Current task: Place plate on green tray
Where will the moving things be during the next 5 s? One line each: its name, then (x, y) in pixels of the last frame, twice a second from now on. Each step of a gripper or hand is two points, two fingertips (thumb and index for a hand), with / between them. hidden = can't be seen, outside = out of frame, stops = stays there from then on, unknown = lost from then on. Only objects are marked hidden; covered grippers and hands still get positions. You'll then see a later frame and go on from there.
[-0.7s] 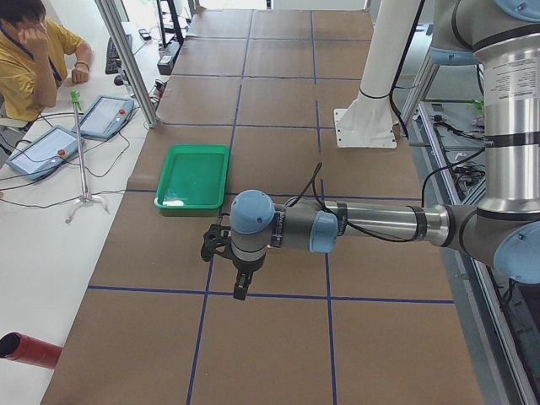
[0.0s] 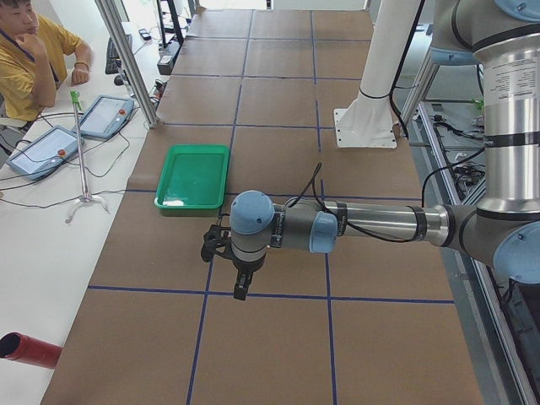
white plate with yellow utensil: hidden hidden (271, 226) (271, 226) (271, 225) (271, 224) (259, 209) (234, 187) (206, 168) (203, 171) (200, 174)
robot gripper: (239, 300)/(240, 294) (248, 281)/(249, 275) (257, 268)/(258, 260) (265, 265)/(265, 256) (267, 259)/(267, 253) (269, 254)/(269, 249) (257, 238)/(258, 234) (228, 216)/(229, 212) (192, 196)/(194, 193) (189, 195)/(190, 191) (185, 194)/(187, 190)
hand on the left: (18, 40)/(23, 35) (23, 40)/(29, 33) (28, 40)/(34, 31) (30, 37)/(36, 29) (30, 37)/(36, 30) (30, 37)/(36, 31) (28, 37)/(33, 31) (25, 38)/(29, 32) stops
hand on the right: (72, 78)/(75, 83) (72, 78)/(75, 83) (72, 78)/(74, 84) (69, 75)/(71, 80) (55, 57)/(54, 58) (41, 39)/(37, 36) (36, 34)/(30, 30) (35, 35)/(28, 32) (35, 37)/(28, 34) stops

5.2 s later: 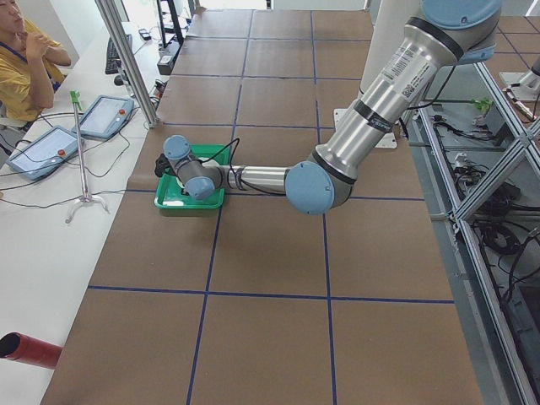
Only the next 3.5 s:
robot gripper: (184, 194)/(186, 189) (199, 222)/(201, 217) (213, 251)/(216, 245) (228, 279)/(231, 273) (238, 297)/(239, 292) (241, 305)/(242, 299) (237, 303)/(239, 297) (234, 300)/(236, 294)

